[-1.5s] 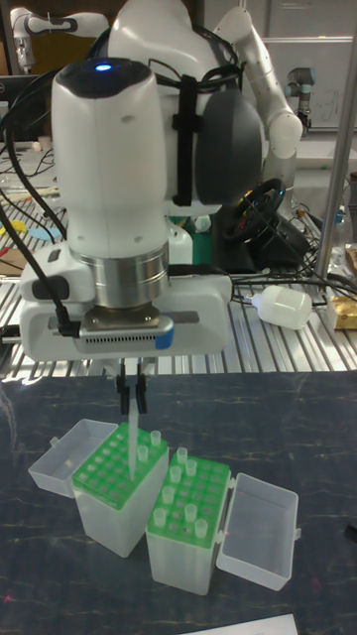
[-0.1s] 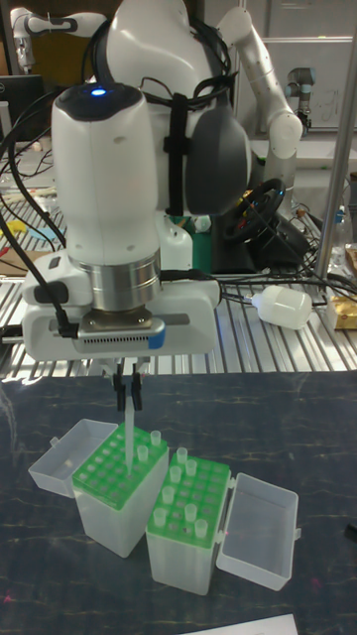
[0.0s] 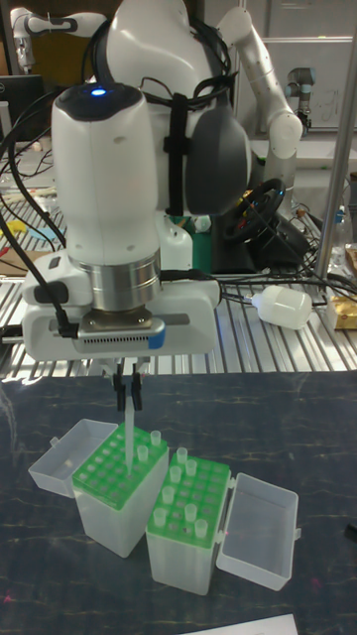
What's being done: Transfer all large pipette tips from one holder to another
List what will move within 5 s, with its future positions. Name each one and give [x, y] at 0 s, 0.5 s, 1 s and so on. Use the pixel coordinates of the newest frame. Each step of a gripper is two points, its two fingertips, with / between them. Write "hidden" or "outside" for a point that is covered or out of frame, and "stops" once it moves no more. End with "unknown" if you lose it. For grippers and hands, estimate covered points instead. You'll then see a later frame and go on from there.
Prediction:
large translucent pipette tip: [129, 435] [130, 441] [131, 447] [131, 451] [131, 468] [131, 484] [131, 494] stops
robot gripper: [121, 410]/[138, 409] [122, 416]/[139, 415] [124, 422]/[140, 421] [125, 427]/[141, 426] [113, 428]/[152, 425] [102, 429]/[164, 425] [102, 430]/[178, 425] [122, 432]/[198, 428] [138, 444]/[216, 441] [153, 459]/[233, 455] [159, 471]/[239, 467]

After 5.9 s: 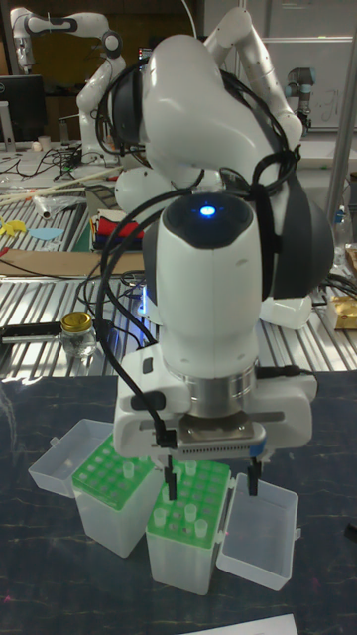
large translucent pipette tip: [199, 551] [199, 551] [199, 551] [199, 551] [199, 551] [199, 551] [201, 550] [205, 549] [208, 548] [208, 547] [207, 543]
robot gripper: [173, 499]/[253, 494] [175, 511]/[255, 506] [178, 523]/[256, 517] [176, 531]/[253, 522] [174, 532]/[251, 523] [173, 533]/[249, 524] [178, 533]/[242, 525] [193, 531]/[228, 527] [202, 530]/[219, 528] [202, 529]/[218, 527] [201, 523]/[217, 522]

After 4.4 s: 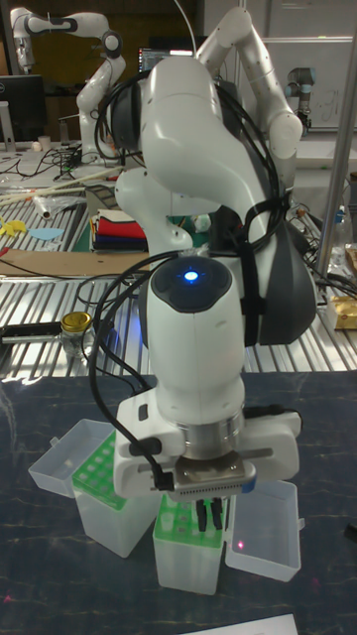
large translucent pipette tip: [208, 548] [207, 543] [205, 535] [202, 521] [200, 509] [197, 494] [195, 478] [185, 469] [175, 459] [167, 451] [146, 456]
green-topped tip holder with open lid: [221, 523] [220, 523] [219, 524] [216, 526] stops
robot gripper: [202, 530]/[219, 528] [201, 525]/[218, 523] [199, 515]/[216, 514] [195, 500]/[213, 500] [193, 485]/[211, 485] [191, 465]/[209, 465] [189, 445]/[208, 445] [178, 436]/[197, 436] [167, 426]/[187, 426] [159, 419]/[178, 419] [138, 424]/[157, 423]

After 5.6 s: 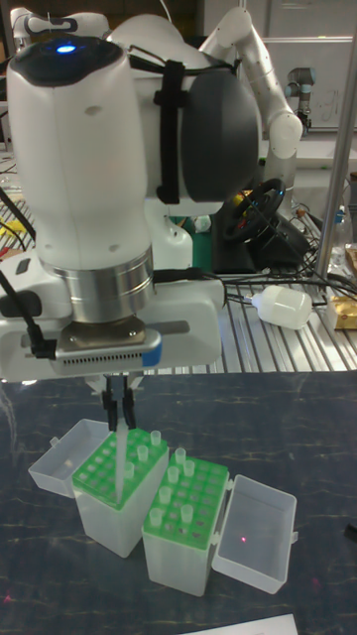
large translucent pipette tip: [120, 461] [118, 455] [116, 449] [115, 451] [115, 453] [114, 458] [114, 466] [114, 473] [115, 492] [117, 512] [117, 512]
robot gripper: [113, 430]/[132, 428] [110, 424]/[129, 423] [108, 419]/[126, 417] [107, 421]/[125, 420] [106, 425]/[124, 422] [106, 431]/[123, 429] [106, 439]/[123, 437] [107, 447]/[123, 446] [93, 449]/[136, 444] [80, 450]/[148, 442] [90, 448]/[160, 442]

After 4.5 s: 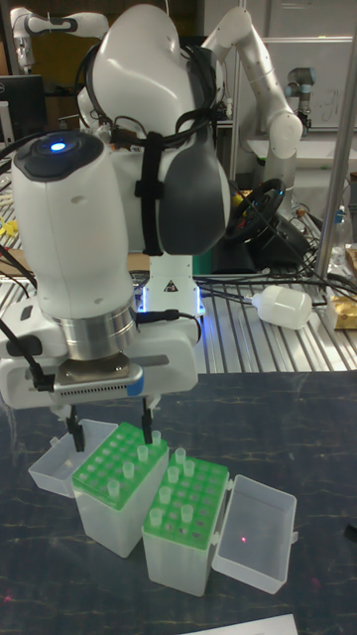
robot gripper: [80, 450]/[148, 442] [90, 448]/[160, 442] [99, 445]/[172, 442] [108, 443]/[184, 442] [120, 441]/[192, 450] [134, 438]/[202, 460] [148, 435]/[213, 470] [154, 439]/[208, 469] [161, 445]/[203, 468] [169, 451]/[197, 467] [176, 456]/[192, 466]

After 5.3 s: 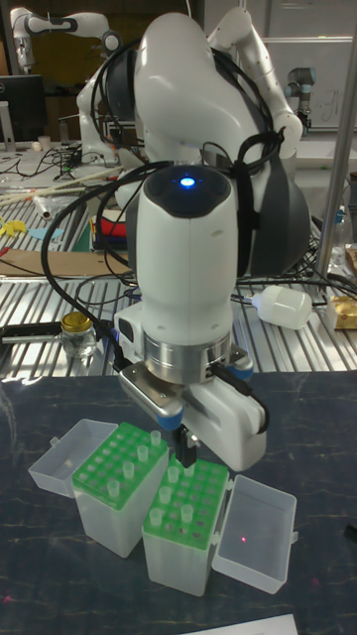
robot gripper: [180, 460]/[189, 466] [185, 466]/[192, 473] [191, 474]/[197, 481] [194, 480]/[199, 488] [191, 488]/[196, 496] [188, 496]/[193, 504] [187, 501]/[191, 509] [185, 503]/[189, 512] stops

